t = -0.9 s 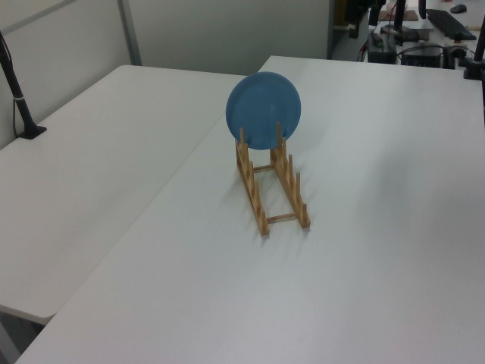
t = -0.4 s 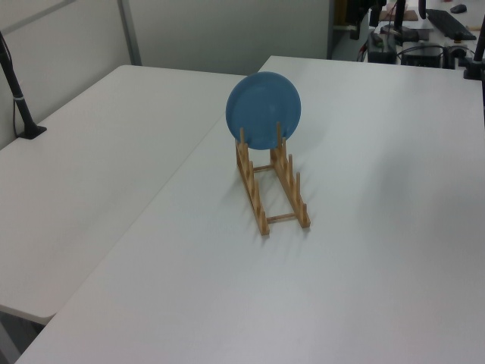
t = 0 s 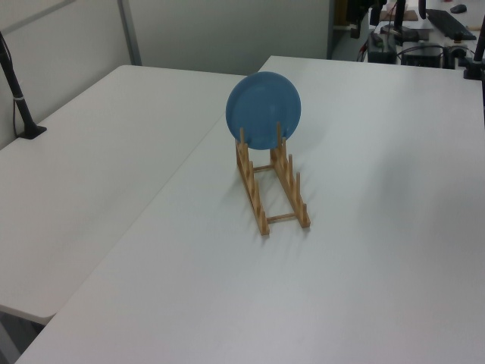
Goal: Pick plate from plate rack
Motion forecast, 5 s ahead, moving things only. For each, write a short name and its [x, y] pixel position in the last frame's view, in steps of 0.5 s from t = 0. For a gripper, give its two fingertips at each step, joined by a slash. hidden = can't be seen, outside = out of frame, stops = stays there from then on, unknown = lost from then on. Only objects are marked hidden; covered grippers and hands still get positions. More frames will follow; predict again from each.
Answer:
gripper: [374, 26]/[356, 38] [374, 25]/[356, 37] [374, 25]/[356, 37] [375, 26]/[356, 38] [375, 29]/[357, 41] [375, 32]/[357, 45] [374, 39]/[357, 52] [376, 45]/[359, 58] [367, 55]/[351, 69] [319, 50]/[307, 68] [284, 59]/[273, 79]

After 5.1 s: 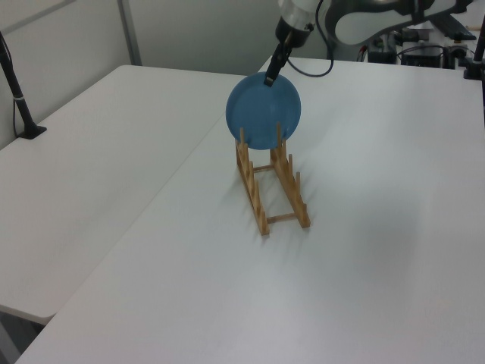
blue plate: [263, 111] [263, 110] [263, 108] [253, 103] [249, 93] [245, 77] [267, 90] [334, 113] [369, 149] [372, 169] [375, 171]
wooden plate rack: [269, 177] [269, 177] [269, 176] [256, 179] [253, 182] stops
gripper: [278, 65]/[268, 84] [269, 71]/[262, 86] [266, 67]/[263, 76] [265, 67]/[264, 70] [262, 63]/[261, 65] [264, 43]/[263, 45] [279, 58]/[277, 58] [345, 88]/[345, 88] [361, 131]/[361, 132] [365, 147]/[365, 147] [363, 136]/[366, 144]

